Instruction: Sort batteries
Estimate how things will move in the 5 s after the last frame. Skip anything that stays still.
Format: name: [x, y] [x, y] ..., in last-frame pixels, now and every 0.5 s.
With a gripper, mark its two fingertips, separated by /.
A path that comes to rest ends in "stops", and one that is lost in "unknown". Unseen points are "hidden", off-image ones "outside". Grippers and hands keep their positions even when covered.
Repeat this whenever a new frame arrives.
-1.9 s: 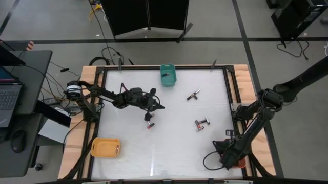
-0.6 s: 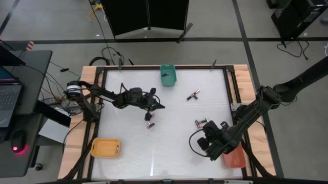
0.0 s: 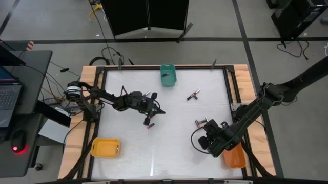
silver battery: [208, 121] [208, 121] hidden hidden hidden hidden hidden hidden [175, 111] stops
robot's left gripper: [165, 113]/[165, 113] [165, 113]/[165, 113] [165, 113]/[165, 113] [165, 113]/[165, 113] [165, 113]/[165, 113] [165, 113]/[165, 113] [166, 112]/[166, 112] [167, 109]/[167, 110] [171, 112]/[169, 116] [173, 107]/[171, 113] [173, 105]/[172, 111]
robot's right gripper: [207, 133]/[208, 133] [211, 133]/[211, 133] [207, 128]/[209, 127] [207, 124]/[212, 122] [206, 124]/[210, 121] [208, 123]/[210, 122] [215, 120]/[216, 119] [186, 116]/[187, 115] [174, 113]/[174, 111] stops

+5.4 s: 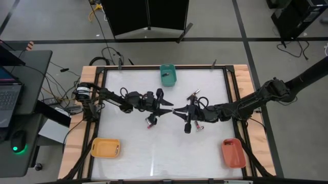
silver battery: [173, 110] [173, 112] [173, 112] [173, 111] [171, 111] [157, 111] hidden hidden hidden hidden hidden
robot's left gripper: [173, 102]/[172, 108] [176, 107]/[174, 113] [177, 110]/[175, 115] [177, 111]/[176, 113] [171, 110]/[171, 112] [155, 113]/[154, 115] [132, 131]/[132, 132] [114, 142]/[115, 144] [111, 144]/[112, 146] stops
robot's right gripper: [173, 114]/[174, 112] [173, 115]/[174, 113] [173, 114]/[174, 112] [173, 113]/[174, 111] [173, 113]/[174, 107] [176, 109]/[176, 107] [177, 105]/[177, 105] stops

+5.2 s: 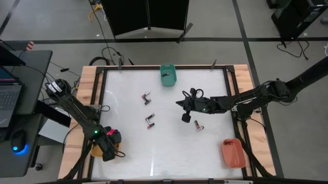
robot's left gripper: [112, 146]/[112, 149] [109, 148]/[109, 151] [113, 146]/[113, 146] [122, 131]/[122, 131] [142, 117]/[142, 118] [149, 113]/[151, 117] [150, 112]/[152, 117] [151, 113]/[153, 118] [153, 115]/[154, 116] [161, 103]/[161, 105] [167, 80]/[168, 81]
robot's right gripper: [176, 103]/[176, 103] [176, 103]/[176, 103] [177, 103]/[177, 103] [177, 104]/[177, 104] [178, 106]/[178, 106] [178, 107]/[178, 106] [178, 107]/[178, 106] [178, 107]/[178, 106] [179, 107]/[179, 107] [182, 107]/[182, 107] [183, 106]/[183, 106]

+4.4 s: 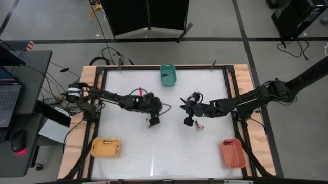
robot's left gripper: [160, 108]/[160, 109] [167, 82]/[167, 84] [169, 80]/[169, 81] [168, 81]/[168, 82] [165, 79]/[166, 81] [165, 80]/[165, 81] [164, 81]/[164, 82] [164, 79]/[164, 82] [166, 74]/[167, 76] [162, 81]/[163, 81] [154, 96]/[154, 96]
robot's right gripper: [180, 107]/[180, 107] [183, 107]/[183, 106] [183, 106]/[183, 106] [183, 106]/[183, 106] [183, 106]/[183, 106] [183, 105]/[183, 105] [183, 105]/[183, 105] [183, 106]/[183, 105] [183, 107]/[183, 105] [187, 109]/[187, 109] [194, 106]/[194, 103]

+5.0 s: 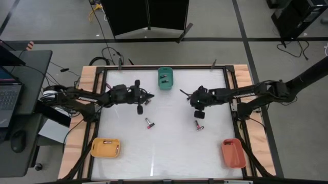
robot's right gripper: [194, 106]/[194, 103] [193, 104]/[193, 100] [193, 104]/[193, 100] [193, 104]/[193, 102] [193, 104]/[193, 103] [191, 107]/[191, 105] [174, 100]/[174, 98] [162, 84]/[162, 83] [162, 84]/[162, 82] [164, 87]/[164, 85] [164, 87]/[164, 85]

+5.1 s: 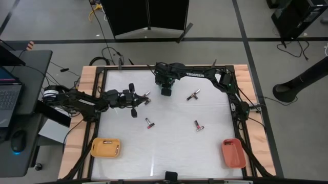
robot's right gripper: [164, 87]/[164, 85] [165, 87]/[165, 84] [170, 90]/[170, 90] [185, 106]/[185, 105] [192, 120]/[193, 120] [196, 123]/[199, 121] [195, 123]/[199, 121] [194, 124]/[198, 121] [197, 123]/[200, 121] [197, 115]/[198, 114] [198, 125]/[199, 124]

